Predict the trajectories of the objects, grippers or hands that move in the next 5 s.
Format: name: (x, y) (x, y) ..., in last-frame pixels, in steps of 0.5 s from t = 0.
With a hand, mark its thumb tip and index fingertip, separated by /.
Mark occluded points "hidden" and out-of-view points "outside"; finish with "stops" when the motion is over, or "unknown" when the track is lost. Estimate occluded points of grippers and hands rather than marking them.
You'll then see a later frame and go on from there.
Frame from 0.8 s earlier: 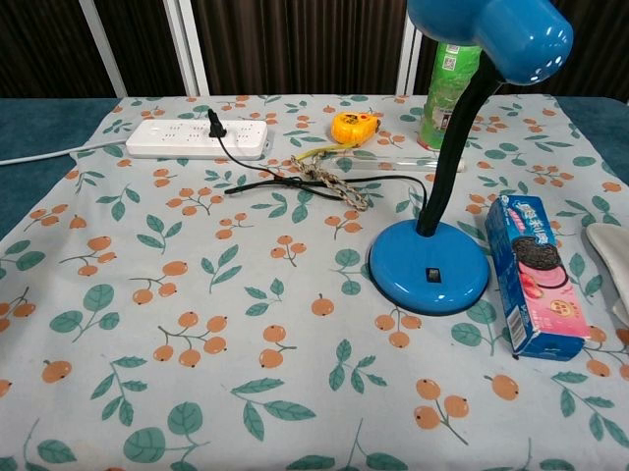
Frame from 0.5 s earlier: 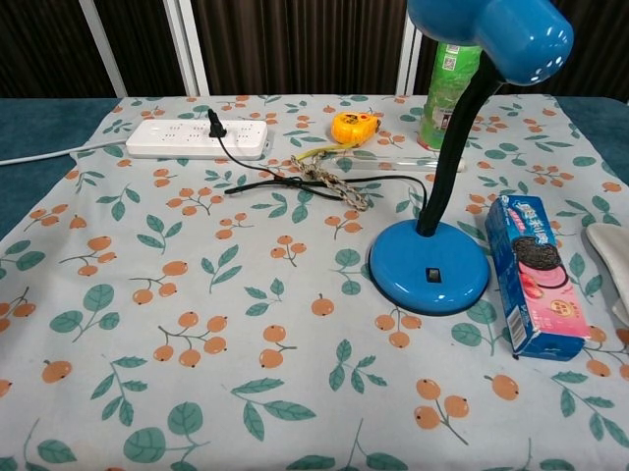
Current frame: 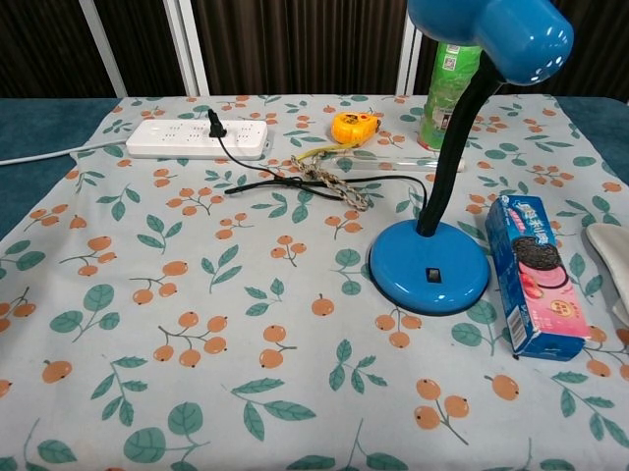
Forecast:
silver and black robot hand: outside outside outside (563, 242)/(498, 181) (528, 277)/(462, 218) (499, 307)/(433, 252) (497, 320)/(431, 272) (494, 323)/(429, 273) (494, 326)/(429, 275) (492, 318)/(430, 270) (536, 287)/(472, 225)

